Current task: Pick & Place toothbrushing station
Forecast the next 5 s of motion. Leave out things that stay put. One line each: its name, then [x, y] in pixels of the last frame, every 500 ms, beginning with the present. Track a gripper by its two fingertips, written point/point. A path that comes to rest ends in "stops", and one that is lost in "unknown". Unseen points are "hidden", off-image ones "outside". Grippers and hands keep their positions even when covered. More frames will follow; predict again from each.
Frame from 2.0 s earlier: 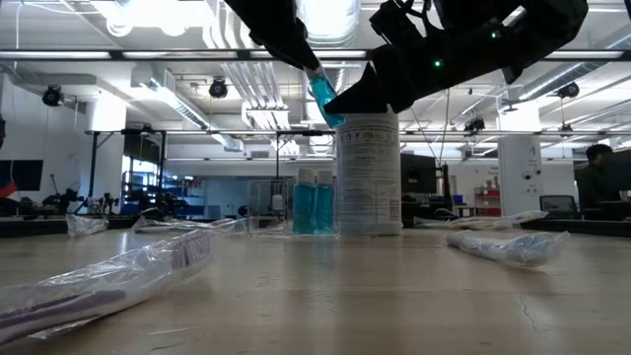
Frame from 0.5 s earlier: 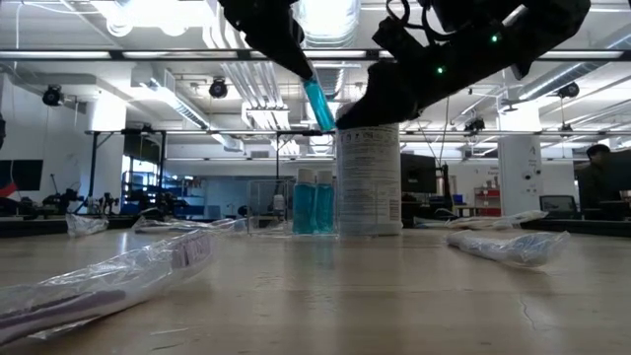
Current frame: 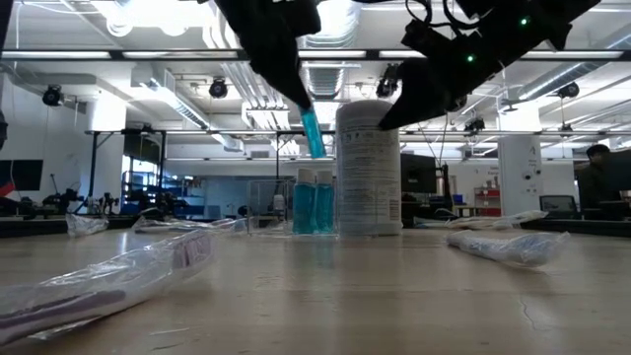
small blue mouthwash bottle: [312, 127] [317, 138] [321, 151] [318, 173] [319, 187] [316, 196] [317, 201] stops
robot's left gripper: [306, 108]/[304, 106] [320, 129]/[319, 128] [312, 130]/[310, 129] [315, 150]/[313, 150] [317, 163]/[315, 164] [313, 171]/[311, 173] [312, 148]/[307, 148] [253, 93]/[251, 90] [192, 142]/[192, 142] [209, 179]/[209, 179] [232, 199]/[232, 199]
robot's right gripper: [382, 128]/[390, 127] [393, 129]/[398, 129] [391, 132]/[396, 131] [390, 130]/[395, 130] [390, 130]/[395, 129] [389, 129]/[394, 128] [388, 130]/[392, 130] [387, 126]/[390, 126] [369, 136]/[369, 136] [354, 174]/[354, 174] [355, 179]/[355, 179]

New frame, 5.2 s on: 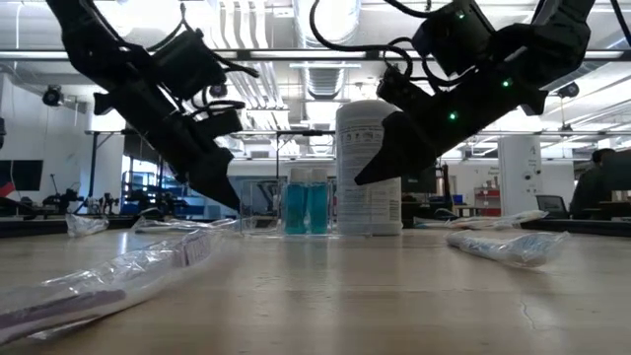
wrapped blue toothbrush: [187, 226] [187, 226] [187, 226] [187, 226] [187, 226] [185, 226] [192, 185] [225, 103] [252, 64] [275, 43] [290, 49]
robot's left gripper: [237, 206]/[237, 206] [244, 209]/[244, 209] [204, 164]/[204, 165] [185, 207]/[182, 208] [188, 220]/[178, 225] [176, 242]/[173, 244] [188, 191]/[187, 191] [223, 94]/[223, 93] [245, 31]/[245, 31] [267, 31]/[267, 31] [278, 23]/[278, 23]
robot's right gripper: [356, 182]/[356, 182] [359, 200]/[359, 200] [353, 159]/[353, 159] [346, 145]/[348, 148] [345, 137]/[346, 141] [346, 138]/[346, 141] [345, 136]/[346, 140] [331, 76]/[329, 89] outside outside outside

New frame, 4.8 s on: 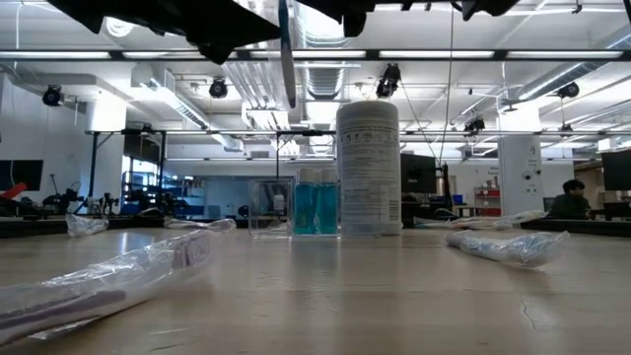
wrapped blue toothbrush: [286, 46] [296, 53] [292, 65] [289, 76] [273, 129] [271, 162] [270, 170] [264, 171] [261, 171] stops
robot's left gripper: [274, 30]/[274, 30] [283, 39]/[283, 39] [271, 37]/[270, 35] [212, 42]/[208, 39] [174, 74]/[173, 73] [171, 72]/[170, 71] [171, 74]/[171, 73] [175, 66]/[174, 65] [174, 66]/[172, 64] [174, 56]/[173, 56] [173, 63]/[173, 63]
robot's right gripper: outside outside [283, 1]/[283, 1] [280, 29]/[280, 29] [268, 91]/[268, 91] [264, 130]/[264, 130] [262, 140]/[263, 140] [262, 110]/[271, 115] outside outside [484, 37]/[484, 37]

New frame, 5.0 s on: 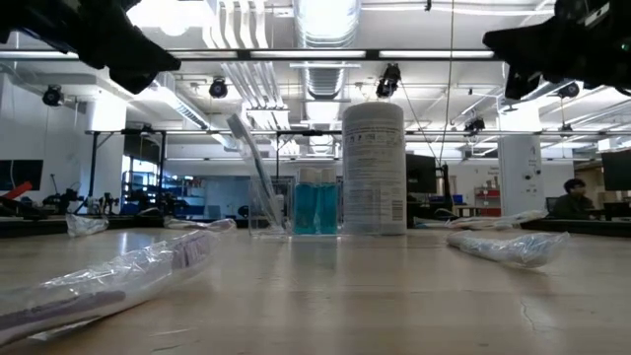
wrapped purple toothbrush: [200, 224] [200, 224] [200, 224] [200, 224] [197, 224] [192, 220] [201, 173] [237, 109] [288, 103] [340, 96] [371, 105]
robot's left gripper: [173, 63]/[173, 63] [157, 87]/[157, 87] [141, 145]/[140, 145] [184, 203]/[178, 204] [202, 224]/[187, 229] [185, 237]/[184, 237] [206, 173]/[206, 173] [235, 49]/[235, 49] outside [357, 39]/[357, 39] [366, 100]/[366, 100]
robot's right gripper: [484, 37]/[484, 37] [483, 41]/[483, 41] [482, 48]/[482, 48] [482, 54]/[482, 54] [480, 57]/[480, 57] [480, 57]/[480, 57] [480, 57]/[480, 57] [485, 40]/[485, 40] [490, 32]/[490, 32] [490, 31]/[490, 31] [491, 27]/[491, 27]

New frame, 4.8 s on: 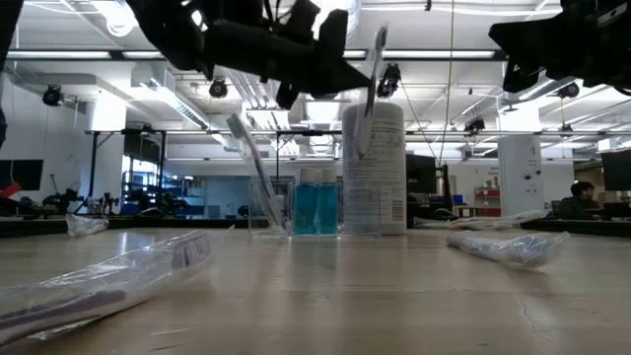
wrapped purple toothbrush: [371, 93] [371, 124] [372, 146] [373, 155] [376, 169] stops
robot's left gripper: [364, 81]/[364, 81] [366, 124]/[366, 124] [365, 134]/[365, 134] [365, 136]/[366, 135] [364, 136]/[373, 130] [333, 15]/[336, 1] outside [199, 12]/[198, 12] [180, 64]/[180, 64] [162, 68]/[162, 68] [146, 64]/[145, 64]
robot's right gripper: [490, 30]/[490, 30] [491, 26]/[491, 26] [492, 21]/[492, 21] [492, 22]/[492, 22] [492, 22]/[492, 22] [491, 23]/[491, 23] [486, 30]/[486, 30] [485, 32]/[485, 32] [493, 33]/[493, 33] [490, 14]/[490, 14] [508, 52]/[508, 52]

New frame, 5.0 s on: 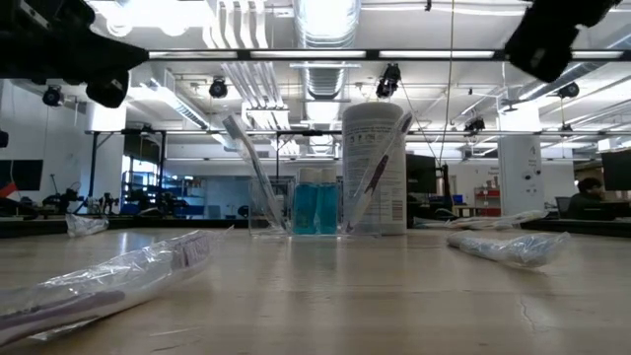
wrapped white toothbrush: [506, 248] [506, 248] [506, 248] [506, 248] [506, 248] [506, 248] [500, 248] [492, 245] [378, 72] [285, 17] [240, 45]
robot's left gripper: [146, 64]/[145, 64] [148, 70]/[146, 69] [152, 75]/[150, 73] [152, 74]/[150, 72] [153, 98]/[151, 96] [154, 93]/[152, 91] [156, 84]/[154, 82] [157, 78]/[155, 75] [157, 62]/[156, 59] [160, 45]/[151, 35] [215, 44]/[193, 11]
robot's right gripper: [508, 52]/[508, 52] [543, 53]/[543, 58] [618, 119]/[627, 142] [538, 123]/[503, 120] [501, 144]/[451, 137] [491, 196]/[436, 180] [532, 271]/[471, 258] [517, 275]/[514, 274] outside outside outside

